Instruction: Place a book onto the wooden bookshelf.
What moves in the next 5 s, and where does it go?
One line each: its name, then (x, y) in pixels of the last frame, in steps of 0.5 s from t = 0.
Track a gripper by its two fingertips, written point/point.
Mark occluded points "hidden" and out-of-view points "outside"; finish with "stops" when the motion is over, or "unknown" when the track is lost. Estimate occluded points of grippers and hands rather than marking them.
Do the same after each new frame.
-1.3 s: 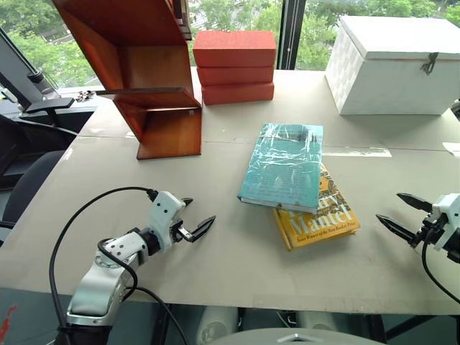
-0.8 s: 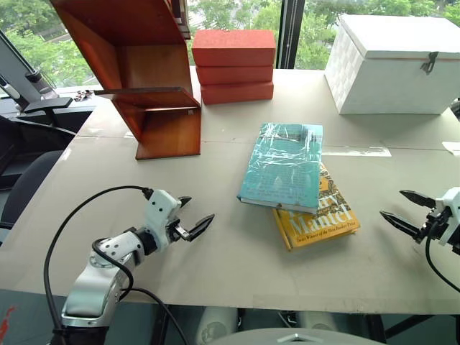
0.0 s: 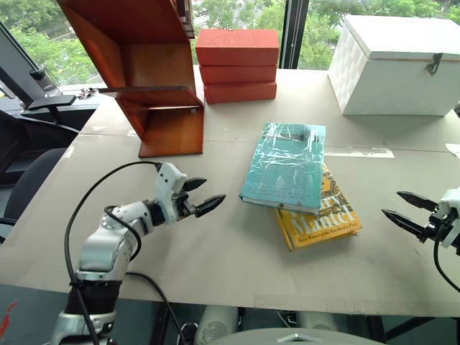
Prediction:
teal hardcover book: (286, 166) (286, 166) (289, 166) (294, 167) (298, 146) (244, 106) (190, 66) (162, 74) (154, 75) stops
left gripper: (207, 180)/(226, 195) (240, 174)/(254, 177) (260, 179)/(272, 175) (270, 183)/(276, 179) (270, 167)/(275, 164) (206, 115)/(211, 118) (142, 63)/(147, 73) (115, 71)/(122, 80) (92, 56)/(112, 82) (109, 82)/(143, 114) (172, 139)/(203, 160)
right gripper: (397, 193)/(382, 210) (394, 202)/(391, 208) (402, 192)/(391, 213) (404, 183)/(388, 216) (406, 175)/(388, 208) (400, 143)/(385, 174) (394, 111)/(381, 139) (393, 101)/(383, 128) (387, 104)/(380, 129) (383, 122)/(372, 146) (384, 154)/(364, 177)

